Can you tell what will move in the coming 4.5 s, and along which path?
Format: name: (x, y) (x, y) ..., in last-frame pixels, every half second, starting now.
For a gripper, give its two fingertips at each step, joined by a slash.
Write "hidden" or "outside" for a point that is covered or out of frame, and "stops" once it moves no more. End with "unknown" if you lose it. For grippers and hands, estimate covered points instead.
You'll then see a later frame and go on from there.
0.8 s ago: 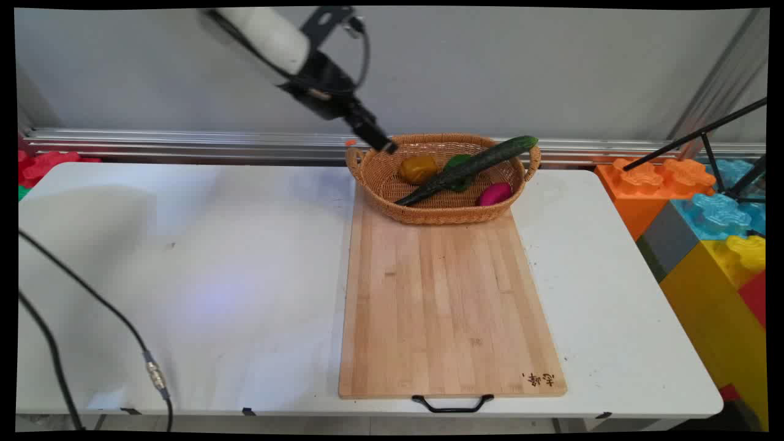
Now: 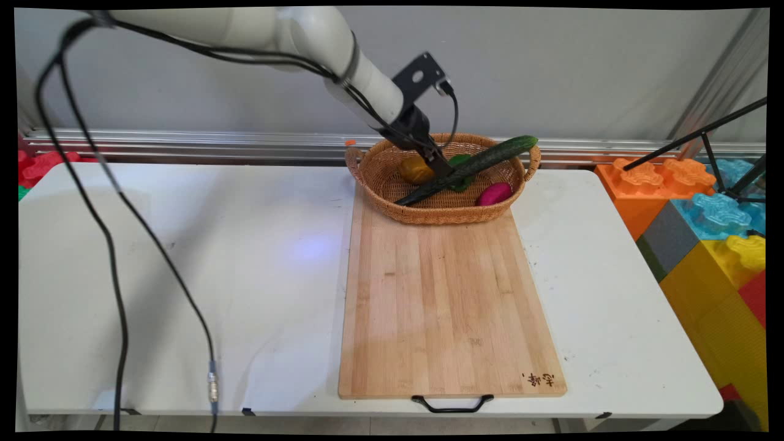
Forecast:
green cucumber: (472, 165) (472, 165) (471, 164) (469, 147) (487, 105) (516, 100) (517, 158) (494, 188) (468, 215) (454, 229)
robot gripper: (448, 180)/(448, 170) (444, 185)/(442, 175) (441, 188)/(436, 177) (442, 170)/(437, 158) (460, 133)/(453, 120) (483, 132)/(474, 118) (478, 182)/(473, 167) (455, 208)/(452, 193) (429, 230)/(427, 216) (415, 241)/(414, 228)

